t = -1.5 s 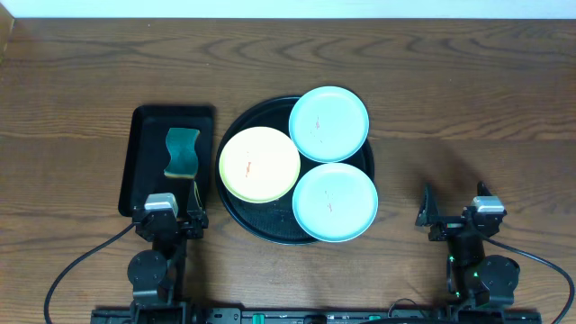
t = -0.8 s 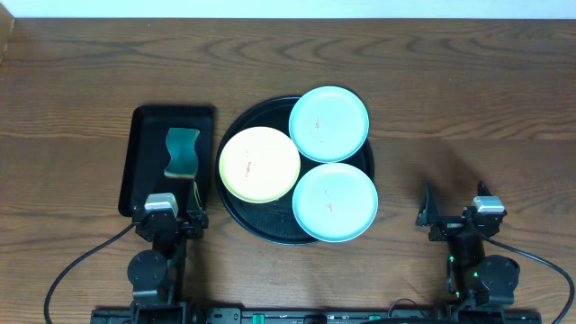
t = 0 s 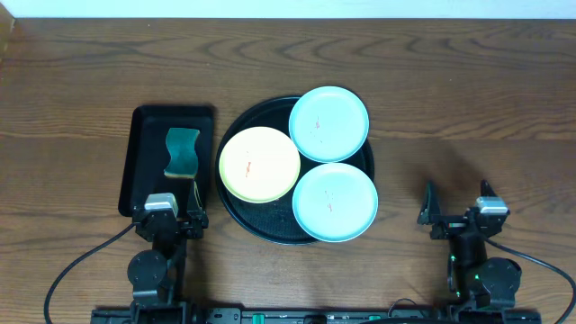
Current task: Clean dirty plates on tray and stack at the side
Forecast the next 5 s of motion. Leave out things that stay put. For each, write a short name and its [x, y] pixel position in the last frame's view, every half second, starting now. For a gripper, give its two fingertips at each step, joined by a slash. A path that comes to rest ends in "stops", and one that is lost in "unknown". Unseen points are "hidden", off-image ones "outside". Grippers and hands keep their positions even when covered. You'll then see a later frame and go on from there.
robot's left gripper: [158, 187]/[192, 183] [154, 184]/[189, 180] [134, 151]/[174, 147] [132, 125]/[174, 120] [145, 123]/[183, 118] [149, 120]/[186, 115] [118, 125]/[155, 112] [114, 135]/[147, 119] [115, 135]/[149, 120] [116, 136]/[148, 122] [137, 147]/[165, 139]
robot's right gripper: [431, 181]/[481, 180] [441, 173]/[496, 173] [459, 159]/[522, 158] [437, 111]/[493, 103] [413, 102]/[458, 102] [375, 97]/[404, 96] [312, 115]/[328, 117] [293, 155]/[306, 155] [294, 163]/[300, 162] stops

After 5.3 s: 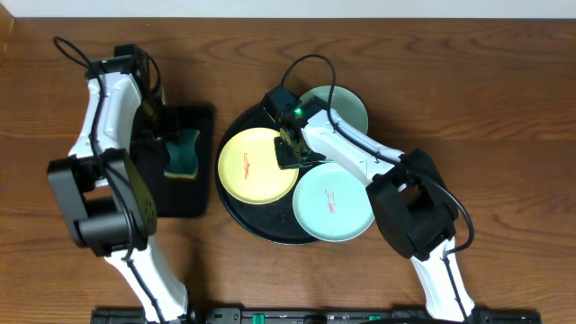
green and yellow sponge: [182, 153] [183, 153] [181, 152] [179, 152] [180, 149] [203, 147] [235, 159] [249, 163] [251, 170] [259, 163] [259, 160]
robot's left gripper: [155, 149]/[177, 144] [165, 150]/[185, 145] [177, 157]/[190, 153] [185, 154]/[187, 154] [170, 144]/[173, 143] [210, 142]/[213, 141] [231, 159]/[233, 158] [257, 164]/[260, 164] [242, 174]/[244, 173] [263, 163]/[266, 162] [237, 165]/[240, 164]

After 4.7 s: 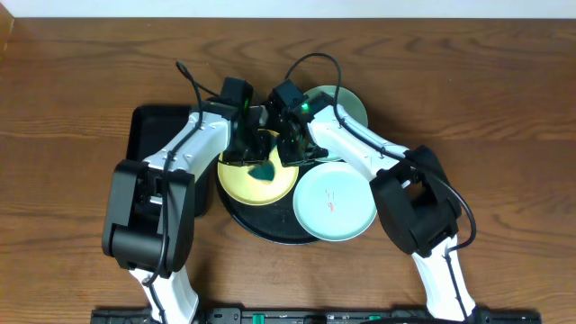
green and yellow sponge: [264, 159] [255, 161] [247, 162] [235, 158] [191, 136] [155, 142] stops
yellow plate: [257, 167] [257, 169] [257, 171] [256, 172] [256, 172] [258, 167] [267, 142] [267, 122] [267, 127] [282, 132] [336, 102]
robot's left gripper: [259, 159]/[262, 159] [239, 170]/[242, 169] [262, 167]/[264, 167] [227, 158]/[230, 157] [172, 134]/[175, 133] [143, 139]/[146, 137] stops
robot's right gripper: [296, 161]/[296, 161] [295, 161]/[295, 161] [295, 162]/[295, 162] [295, 162]/[295, 162] [293, 162]/[294, 162] [294, 160]/[294, 160] [303, 116]/[303, 116] [290, 113]/[290, 113] [290, 109]/[290, 109] [289, 122]/[289, 122] [367, 93]/[367, 93]

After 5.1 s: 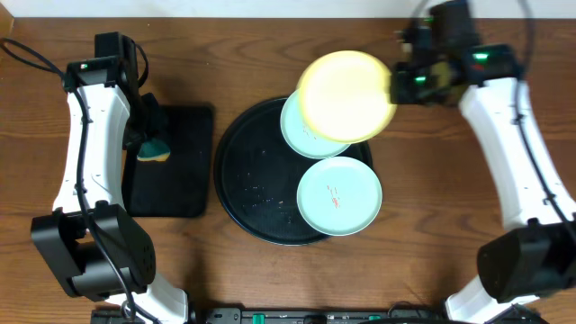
green and yellow sponge: [155, 142] [155, 142] [155, 142] [155, 142] [155, 142] [155, 142] [155, 142] [157, 141] [186, 139] [239, 162] [268, 184]
yellow plate: [347, 96] [374, 115] [400, 134] [417, 146] stops
mint green plate: [338, 196] [338, 196] [338, 196] [338, 196] [338, 196] [338, 196] [335, 196] [284, 187] [271, 188] stops
robot's left gripper: [143, 138]/[146, 137] [143, 138]/[146, 137] [143, 138]/[146, 136] [143, 138]/[146, 136] [143, 138]/[146, 136] [143, 138]/[146, 136] [143, 138]/[146, 136] [146, 138]/[149, 136] [179, 133]/[182, 132] [234, 159]/[236, 158] [263, 182]/[266, 181]
robot's right gripper: [392, 90]/[392, 90] [463, 121]/[463, 121] [460, 148]/[460, 148] [450, 138]/[460, 141] [378, 148]/[392, 147] [374, 181]/[385, 180] [378, 188]/[378, 188] [317, 175]/[317, 175] [309, 181]/[309, 181] stops

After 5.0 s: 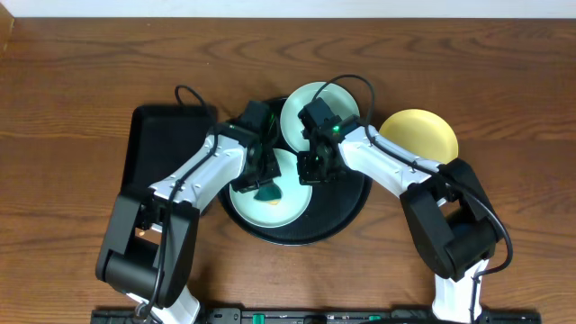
green and yellow sponge: [268, 184] [271, 187] [274, 191] [270, 193] [256, 193] [257, 187] [263, 179] [255, 176] [253, 164] [190, 125] [133, 136]
mint green plate: [271, 188] [271, 188] [271, 188] [271, 188] [270, 187] [270, 186] [270, 186] [270, 186] [269, 186] [266, 185] [270, 134]
robot's left gripper: [263, 182]/[266, 181] [277, 180]/[279, 179] [266, 190]/[268, 188] [262, 196]/[265, 195] [249, 185]/[252, 184] [253, 197]/[255, 197] [259, 171]/[262, 170] [257, 186]/[259, 186] [250, 163]/[252, 162] [182, 121]/[184, 119] [125, 134]/[128, 131]
robot's right gripper: [309, 181]/[309, 181] [309, 181]/[309, 181] [309, 181]/[309, 181] [309, 181]/[309, 181] [309, 181]/[309, 181] [309, 181]/[309, 181] [309, 181]/[309, 181] [309, 181]/[309, 181] [308, 181]/[308, 181] [304, 176]/[304, 176] [310, 122]/[310, 122]

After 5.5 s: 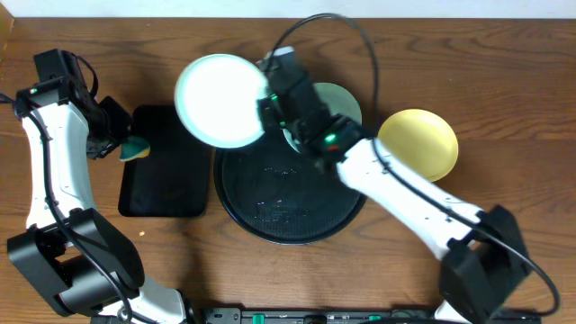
green and yellow sponge: [131, 141] [131, 142] [131, 143] [131, 143] [138, 140] [172, 128] [194, 127] [196, 127] [198, 126] [206, 133] [212, 144]
mint green plate: [222, 101] [196, 110] [246, 103] [280, 91] [291, 94] [328, 108] [420, 114] [434, 130] [415, 143] stops
robot's left gripper: [121, 139]/[124, 137] [122, 140]/[124, 138] [122, 142]/[124, 139] [122, 142]/[124, 139] [121, 139]/[124, 137] [166, 120]/[169, 118] [186, 118]/[189, 117] [187, 116]/[190, 114] [187, 115]/[190, 114] [198, 124]/[201, 123] [216, 139]/[219, 138]
robot's right gripper: [267, 90]/[267, 90] [238, 94]/[238, 94] [296, 92]/[296, 92] [303, 77]/[303, 77] [311, 89]/[311, 89] [369, 89]/[369, 89] [489, 116]/[489, 116] [480, 139]/[480, 139] [445, 146]/[451, 148] [393, 98]/[407, 99] [357, 93]/[370, 92]

